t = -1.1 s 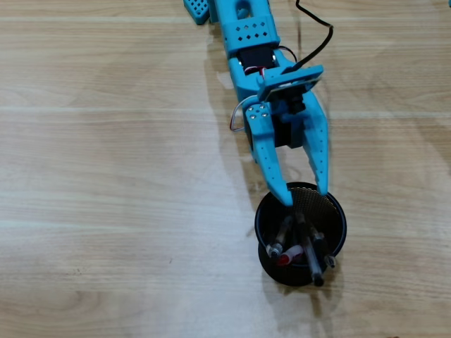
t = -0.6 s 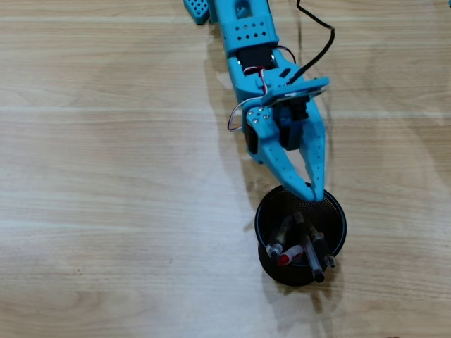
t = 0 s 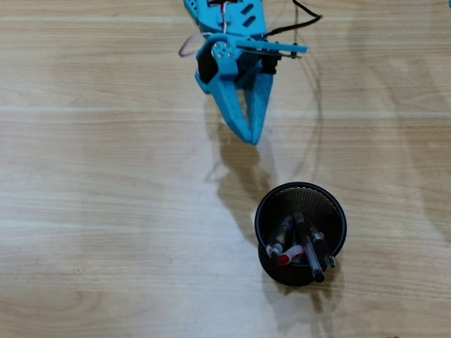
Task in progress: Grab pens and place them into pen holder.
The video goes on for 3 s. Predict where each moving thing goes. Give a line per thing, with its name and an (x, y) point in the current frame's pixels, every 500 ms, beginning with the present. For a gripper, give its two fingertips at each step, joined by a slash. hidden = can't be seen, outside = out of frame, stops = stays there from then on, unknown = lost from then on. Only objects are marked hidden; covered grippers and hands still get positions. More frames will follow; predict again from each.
blue gripper: (249, 142)/(254, 144) (221, 103)/(224, 105) (218, 95)/(221, 96) (216, 87)/(218, 86) (214, 82)/(215, 80) stops

